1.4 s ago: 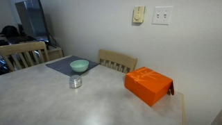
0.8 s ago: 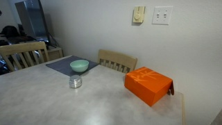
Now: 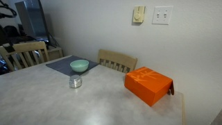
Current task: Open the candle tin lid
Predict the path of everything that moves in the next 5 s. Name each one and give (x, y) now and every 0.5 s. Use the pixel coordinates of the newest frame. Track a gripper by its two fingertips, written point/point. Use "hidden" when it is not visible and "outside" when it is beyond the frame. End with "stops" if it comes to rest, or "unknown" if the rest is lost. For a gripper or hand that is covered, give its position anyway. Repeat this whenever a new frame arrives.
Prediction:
gripper: (13, 50)/(11, 45) (30, 53)/(26, 46) (45, 55)/(40, 48) (55, 67)/(50, 60) (59, 65)/(53, 59) (65, 74)/(60, 68) (75, 73)/(69, 67) (77, 78)/(71, 73) (77, 82)/(71, 76) (78, 80)/(72, 75) (77, 80)/(73, 76)

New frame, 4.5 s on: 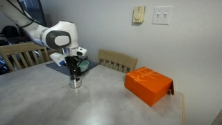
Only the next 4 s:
round silver tin lid: (75, 78) (75, 78) (69, 77) (63, 76) (58, 76) (57, 81) (58, 85) stops
gripper: (78, 80)/(72, 75) (77, 80)/(73, 76) (77, 80)/(73, 76) (78, 74)/(74, 71) (60, 78)/(56, 73) (58, 83)/(54, 79) (62, 87)/(58, 83) (63, 86)/(58, 82) (63, 83)/(57, 78)

